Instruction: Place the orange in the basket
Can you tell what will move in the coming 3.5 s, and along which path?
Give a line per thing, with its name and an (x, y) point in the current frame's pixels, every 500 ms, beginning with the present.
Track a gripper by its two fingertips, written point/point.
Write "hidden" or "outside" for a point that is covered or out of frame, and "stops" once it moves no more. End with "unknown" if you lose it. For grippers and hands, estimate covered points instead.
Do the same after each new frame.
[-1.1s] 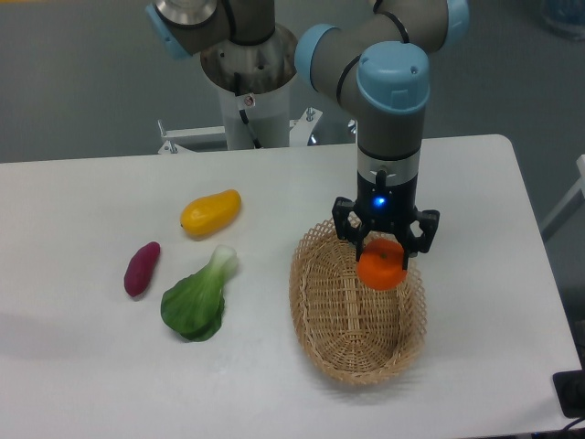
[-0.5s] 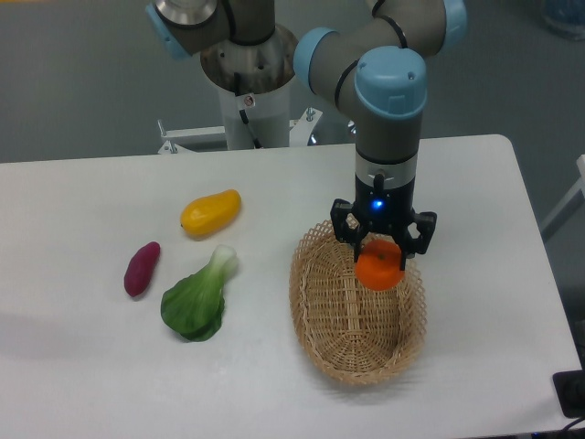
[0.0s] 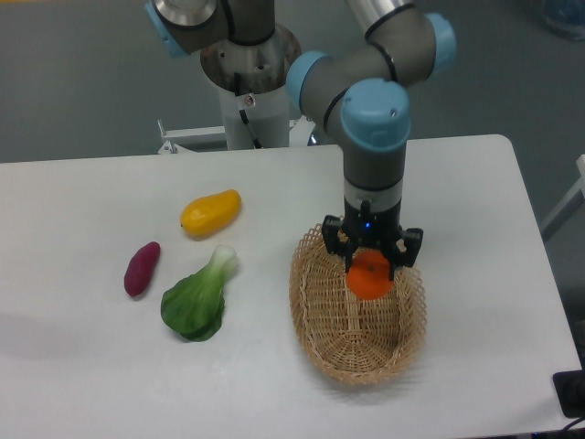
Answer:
orange: (370, 275) (369, 321) (365, 328) stops
gripper: (386, 273)/(353, 267) (386, 317)/(354, 318) (379, 321)/(349, 322) (377, 318)/(347, 319) (387, 317)/(335, 318) (402, 311)/(346, 313) (438, 285)/(375, 289) (439, 253)/(379, 247)

